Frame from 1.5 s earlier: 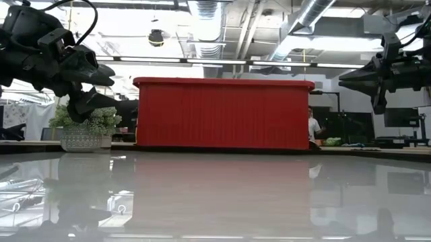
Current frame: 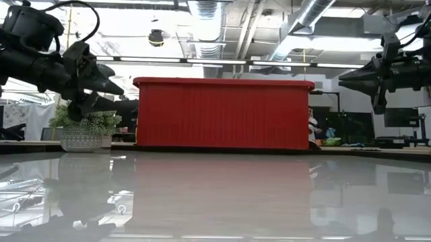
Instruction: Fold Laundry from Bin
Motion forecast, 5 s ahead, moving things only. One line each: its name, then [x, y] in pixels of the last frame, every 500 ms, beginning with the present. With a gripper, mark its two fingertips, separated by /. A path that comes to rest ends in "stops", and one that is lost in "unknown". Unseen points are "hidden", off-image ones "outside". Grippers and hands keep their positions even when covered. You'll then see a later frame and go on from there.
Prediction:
robot's left gripper: [121, 109]/[123, 95] [122, 107]/[123, 94] [126, 97]/[127, 84] [134, 47]/[134, 30] [140, 60]/[142, 46] [139, 63]/[141, 51] [136, 74]/[137, 62] [135, 75]/[137, 64] stops
robot's right gripper: [340, 84]/[340, 90] [340, 83]/[339, 88] [340, 73]/[339, 78] [349, 4]/[348, 11] [294, 34]/[299, 42] [261, 69]/[268, 65] [268, 94]/[273, 88] [277, 105]/[280, 101] [287, 109]/[288, 106] [271, 95]/[271, 95] [245, 48]/[245, 47]

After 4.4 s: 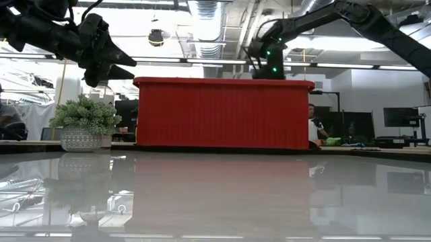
turquoise shorts: hidden [258, 93] [240, 54] [240, 70] [263, 145] [263, 145] [263, 144] [263, 144] [263, 144] [251, 143] [222, 134]
robot's left gripper: [135, 76]/[137, 65] [134, 77]/[137, 67] [134, 77]/[137, 68] [134, 77]/[137, 68] [135, 77]/[136, 66] [155, 85]/[156, 76] [180, 114]/[170, 123] [188, 132]/[177, 142] [189, 129]/[186, 132] [181, 124]/[181, 124] [177, 69]/[177, 69]
robot's right gripper: [277, 101]/[277, 101] [251, 61]/[251, 61] outside outside [257, 32]/[249, 42] [247, 39]/[247, 45] [254, 50]/[252, 55] [255, 52]/[253, 57] [255, 52]/[253, 57] [255, 54]/[255, 59] [251, 58]/[251, 63]

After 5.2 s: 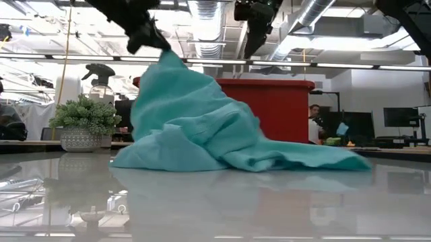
turquoise shorts: [209, 128] [165, 111] [152, 112] [139, 112] [129, 113] [133, 111] [151, 103] [179, 89] [207, 75] [205, 66] [203, 56]
robot's left gripper: [170, 47]/[170, 47] outside outside outside outside outside outside outside outside outside outside
robot's right gripper: [246, 56]/[246, 61] [222, 47]/[219, 51] [218, 73]/[211, 76] [214, 106]/[205, 105] [210, 117]/[201, 116] [213, 134]/[212, 133] [232, 79]/[232, 79] [269, 35]/[269, 35] [290, 11]/[290, 11] [297, 16]/[298, 15] outside

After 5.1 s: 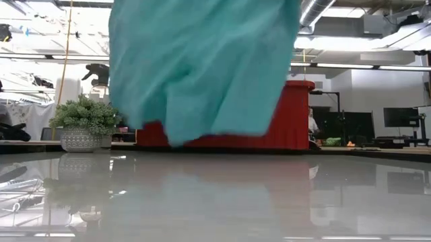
turquoise shorts: [202, 54] [210, 74] [223, 84] [216, 103] [225, 119] [219, 137] [215, 152] stops
robot's left gripper: outside outside outside [132, 31]/[132, 31] [92, 52]/[90, 51] outside [140, 48]/[132, 43] [154, 85]/[153, 82] [112, 100]/[119, 95] [156, 84]/[160, 76] [172, 104]/[171, 92]
robot's right gripper: outside outside [290, 1]/[290, 0] [306, 18]/[306, 18] [340, 33]/[337, 37] outside/[344, 22] [287, 76]/[292, 74] [242, 104]/[246, 103] [277, 122]/[286, 118] [370, 140]/[390, 130] [304, 125]/[316, 129]

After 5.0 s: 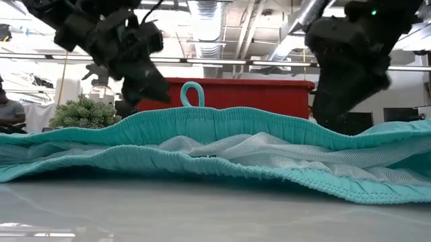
turquoise shorts: [215, 152] [215, 152] [215, 152] [215, 154] [215, 156] [215, 158] [215, 158] [215, 158] [215, 162] stops
robot's left gripper: [172, 100]/[170, 88] [173, 101]/[169, 88] [164, 103]/[160, 88] [157, 99]/[151, 82] [157, 98]/[151, 82] [156, 97]/[149, 80] [155, 60]/[142, 42] [213, 57]/[205, 46] [217, 150]/[209, 157] [215, 160]/[207, 167] [197, 186]/[185, 200]
robot's right gripper: [308, 123]/[321, 128] [248, 106]/[255, 116] [222, 134]/[230, 128] [216, 125]/[216, 125] [199, 85]/[199, 85] [225, 123]/[223, 129] [285, 76]/[274, 95] outside outside outside outside

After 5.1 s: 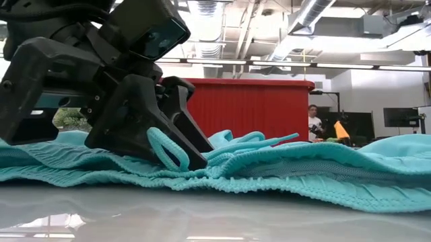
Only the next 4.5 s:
turquoise shorts: [215, 165] [215, 164] [215, 164] [224, 157] [231, 144] [215, 130] [174, 123] [157, 121] [161, 121] [164, 121]
robot's left gripper: [196, 189]/[182, 203] [197, 193]/[183, 206] [197, 194]/[182, 207] [196, 196]/[179, 208] [178, 114]/[165, 114] [98, 146]/[85, 149] [87, 155]/[79, 157] [87, 96]/[79, 95] [47, 147]/[41, 149] [99, 154]/[94, 155]
robot's right gripper: outside outside outside outside/[427, 85] [300, 88]/[298, 87] [256, 61]/[254, 59] [145, 15]/[144, 14] [134, 21]/[133, 20] [139, 26]/[138, 25] [140, 18]/[140, 17]

